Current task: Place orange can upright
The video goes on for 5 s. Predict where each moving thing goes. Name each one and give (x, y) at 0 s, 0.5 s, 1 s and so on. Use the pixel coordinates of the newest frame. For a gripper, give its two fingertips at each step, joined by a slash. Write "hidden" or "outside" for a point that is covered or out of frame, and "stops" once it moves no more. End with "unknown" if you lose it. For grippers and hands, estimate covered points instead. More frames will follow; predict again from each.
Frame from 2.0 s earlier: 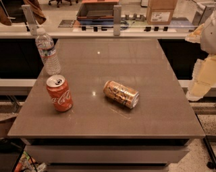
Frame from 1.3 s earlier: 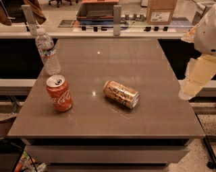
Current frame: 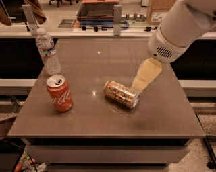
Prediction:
robot gripper: (135, 92)/(151, 47) (129, 97)/(147, 54) (127, 95)/(143, 54) (122, 98)/(137, 58) (117, 100)/(132, 61) (113, 105)/(129, 67) (108, 107)/(126, 70) (106, 109)/(125, 73) (106, 110)/(125, 75) (111, 105)/(120, 88) (112, 103)/(119, 89)

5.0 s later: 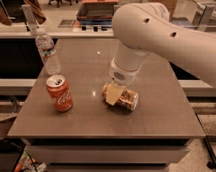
orange can: (120, 97) (121, 96) (124, 94) (132, 92) (142, 90) (143, 85) (143, 79) (134, 76) (126, 78) (118, 81) (115, 82)
robot gripper: (112, 103)/(119, 89) (112, 103)/(120, 89) (114, 101)/(123, 87) (121, 97)/(130, 83) (131, 95)/(138, 80) (132, 89)/(139, 74) (133, 83)/(140, 68) (125, 80)/(132, 65) (117, 82)/(124, 68) (110, 85)/(117, 70) (106, 86)/(114, 72)

